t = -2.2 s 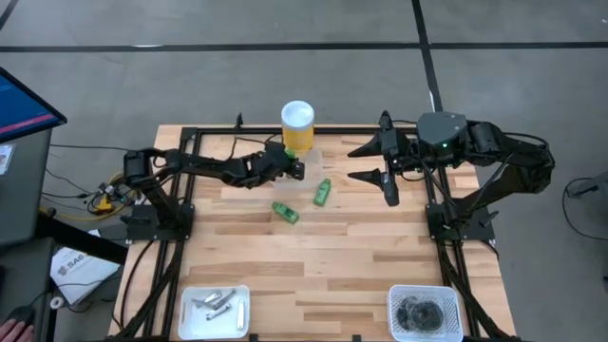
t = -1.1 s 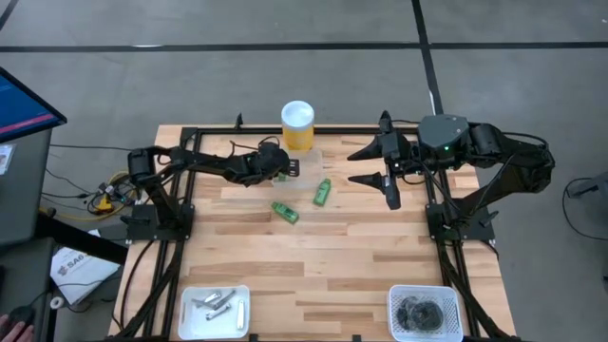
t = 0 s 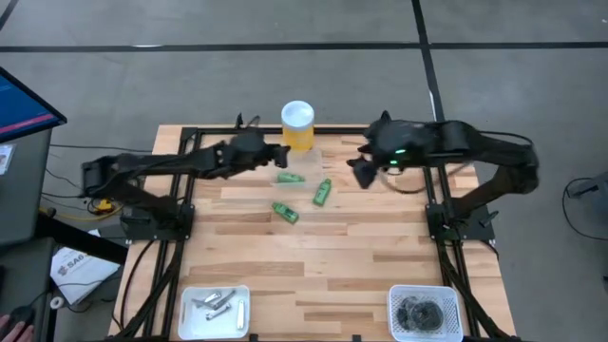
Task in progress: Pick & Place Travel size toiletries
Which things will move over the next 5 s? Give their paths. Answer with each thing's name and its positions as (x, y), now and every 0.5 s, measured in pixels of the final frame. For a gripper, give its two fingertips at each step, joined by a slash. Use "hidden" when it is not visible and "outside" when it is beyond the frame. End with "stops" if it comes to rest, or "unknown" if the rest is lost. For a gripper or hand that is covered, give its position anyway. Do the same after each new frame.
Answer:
robot's left gripper: (282, 146)/(291, 147) (259, 145)/(262, 149) (262, 157)/(265, 162) stops
robot's right gripper: (348, 163)/(357, 150) (325, 188)/(338, 182) (314, 200)/(327, 199) (315, 200)/(328, 201) (320, 196)/(333, 198) (326, 211)/(336, 210) (320, 208)/(336, 206) (320, 194)/(335, 192) (324, 200)/(335, 197) (327, 209)/(334, 206) (310, 217)/(317, 213)

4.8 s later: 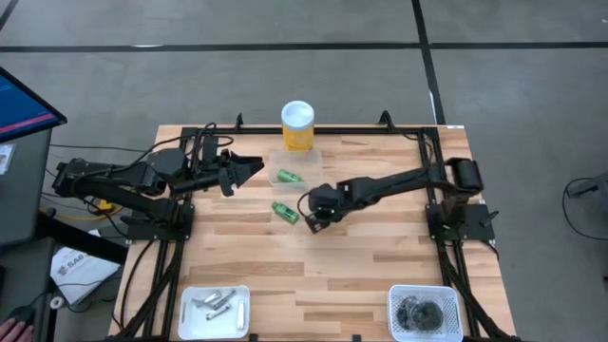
small green bottle: hidden (302, 182) (303, 180) (302, 184) (302, 185) (302, 186) (302, 186) (303, 179) (305, 171) (313, 160) (312, 155)
robot's left gripper: (263, 159)/(264, 164) (268, 158)/(268, 169) (293, 155)/(289, 170) (305, 161)/(299, 175) (306, 160)/(299, 173) (305, 162)/(300, 170) (308, 166)/(303, 172) (307, 169)/(304, 172) (302, 158)/(300, 162) (313, 146)/(315, 151) (317, 140)/(320, 144)
robot's right gripper: (322, 220)/(328, 217) (300, 197)/(304, 192) (300, 194)/(303, 188) (300, 195)/(302, 188) (300, 197)/(302, 190) (300, 198)/(302, 192) (300, 198)/(302, 192) (300, 199)/(302, 192) (308, 200)/(312, 189) (333, 208)/(336, 197) (340, 224)/(340, 213)

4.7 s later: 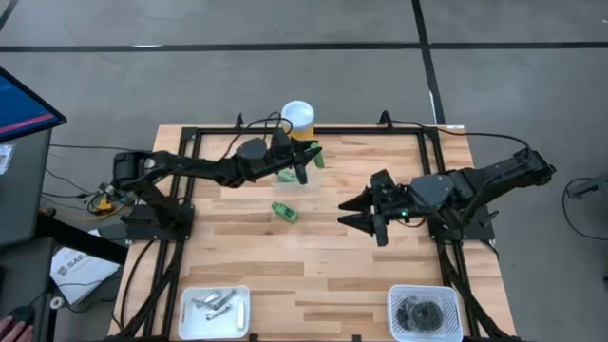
small green bottle: (317, 155) (309, 155) (304, 156) (305, 161) stops
robot's left gripper: (318, 142)/(321, 147) (305, 138)/(308, 142) (305, 146)/(309, 149) (304, 150)/(308, 153) (305, 154)/(310, 157) (303, 152)/(313, 159) (301, 170)/(308, 187) (277, 207)/(274, 224) (278, 199)/(274, 214) stops

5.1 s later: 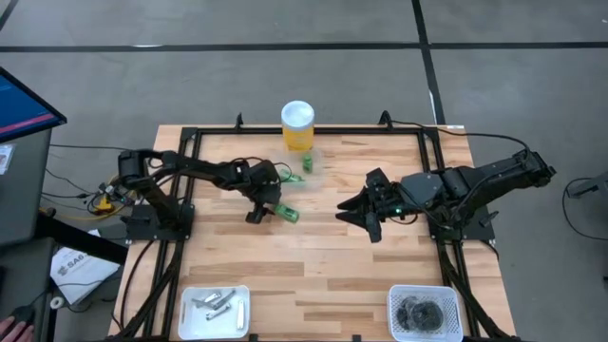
small green bottle: (285, 212) (287, 215) (288, 212) (287, 185) (287, 164) (289, 159) (292, 161) stops
robot's left gripper: (278, 204)/(274, 214) (277, 207)/(275, 211) (280, 213)/(280, 218) (272, 169)/(274, 174) (274, 164)/(275, 169) (279, 159)/(279, 164) (278, 158)/(279, 163) (279, 161)/(279, 166) (281, 160)/(282, 166) (281, 160)/(282, 166) (264, 131)/(265, 133)
robot's right gripper: (336, 215)/(338, 207) (335, 214)/(337, 206) (335, 214)/(337, 206) (335, 213)/(336, 205) (335, 214)/(336, 205) (335, 214)/(336, 205) (335, 214)/(336, 205) (335, 214)/(336, 205) (336, 215)/(337, 206) (336, 215)/(338, 206) (350, 178)/(350, 168)

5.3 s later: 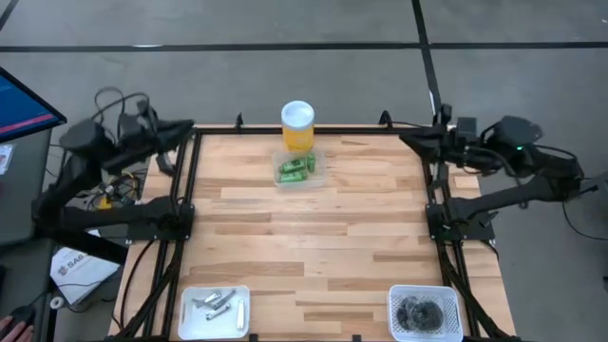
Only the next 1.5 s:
robot's left gripper: (203, 120)/(203, 120) (214, 155)/(214, 155) (223, 168)/(223, 168) (236, 178)/(236, 178)
robot's right gripper: (394, 137)/(394, 136) (391, 161)/(391, 161) (391, 172)/(391, 172) (388, 178)/(388, 178)

